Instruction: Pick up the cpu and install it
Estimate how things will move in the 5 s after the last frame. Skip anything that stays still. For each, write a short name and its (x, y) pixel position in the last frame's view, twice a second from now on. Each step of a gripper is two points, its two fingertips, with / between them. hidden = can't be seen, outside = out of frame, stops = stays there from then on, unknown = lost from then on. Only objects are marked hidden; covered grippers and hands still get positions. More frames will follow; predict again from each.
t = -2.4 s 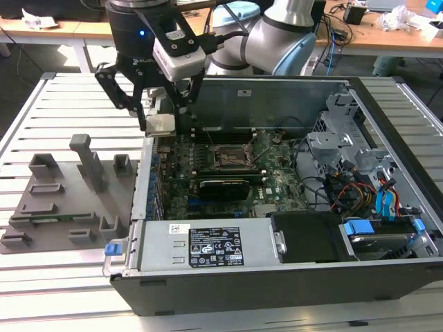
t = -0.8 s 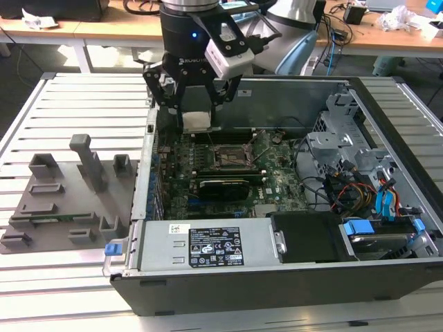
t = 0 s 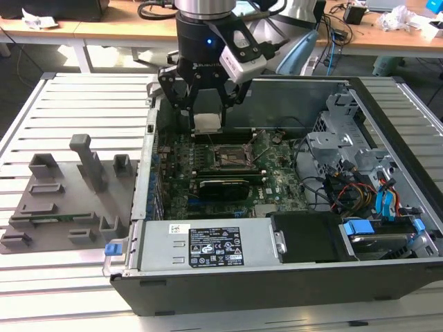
silver square CPU: (207, 123) (211, 124) (214, 125) (218, 126) (219, 129) (220, 130) (224, 130) (228, 130) (230, 130) stops
gripper: (221, 125)/(195, 127) (225, 125)/(199, 127) (228, 126)/(203, 128) (230, 128)/(205, 130) (230, 130)/(206, 132) (231, 132)/(207, 134) (235, 131)/(211, 133) (239, 131)/(216, 133) (240, 132)/(217, 134) (242, 133)/(219, 134) (243, 134)/(221, 136)

